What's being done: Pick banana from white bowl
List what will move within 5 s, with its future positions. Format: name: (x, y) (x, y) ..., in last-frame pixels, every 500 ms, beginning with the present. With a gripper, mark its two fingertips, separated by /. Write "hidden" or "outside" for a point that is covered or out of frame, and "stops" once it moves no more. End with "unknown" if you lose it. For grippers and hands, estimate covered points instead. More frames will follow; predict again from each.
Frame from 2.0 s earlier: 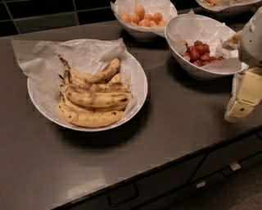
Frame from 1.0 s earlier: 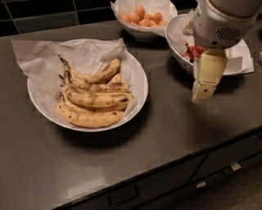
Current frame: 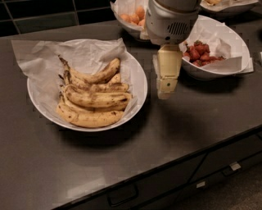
robot gripper: (163, 97)/(144, 37) (151, 99)/(134, 46) (139, 101)/(123, 54) (130, 103)/(116, 61) (126, 105)/(114, 65) (123, 107)/(112, 70) (121, 106)/(112, 78) (120, 108)/(112, 80) (119, 109)/(111, 82) (118, 109)/(111, 84) (117, 108)/(111, 86)

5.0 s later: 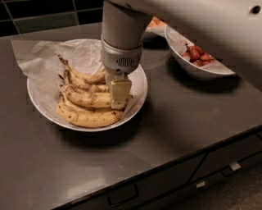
robot gripper: (117, 108)/(111, 86) (117, 104)/(110, 83) (117, 105)/(110, 84) (115, 102)/(110, 87) (114, 103)/(109, 87) (114, 104)/(110, 88) (114, 105)/(110, 89) (115, 106)/(110, 90) (116, 107)/(111, 91) stops

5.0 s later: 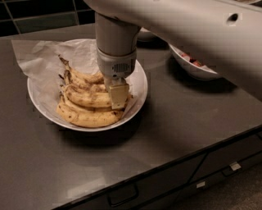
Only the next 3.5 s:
brown-spotted banana: (97, 98) (97, 98) (97, 98) (99, 97) (102, 93) (107, 87) (108, 82) (113, 73)
robot gripper: (117, 108)/(112, 91) (117, 105)/(113, 92) (117, 105)/(113, 92) (119, 102)/(115, 90) (120, 93)/(116, 81) (123, 89)/(118, 75) (122, 84)/(117, 69) (121, 75)/(115, 60)

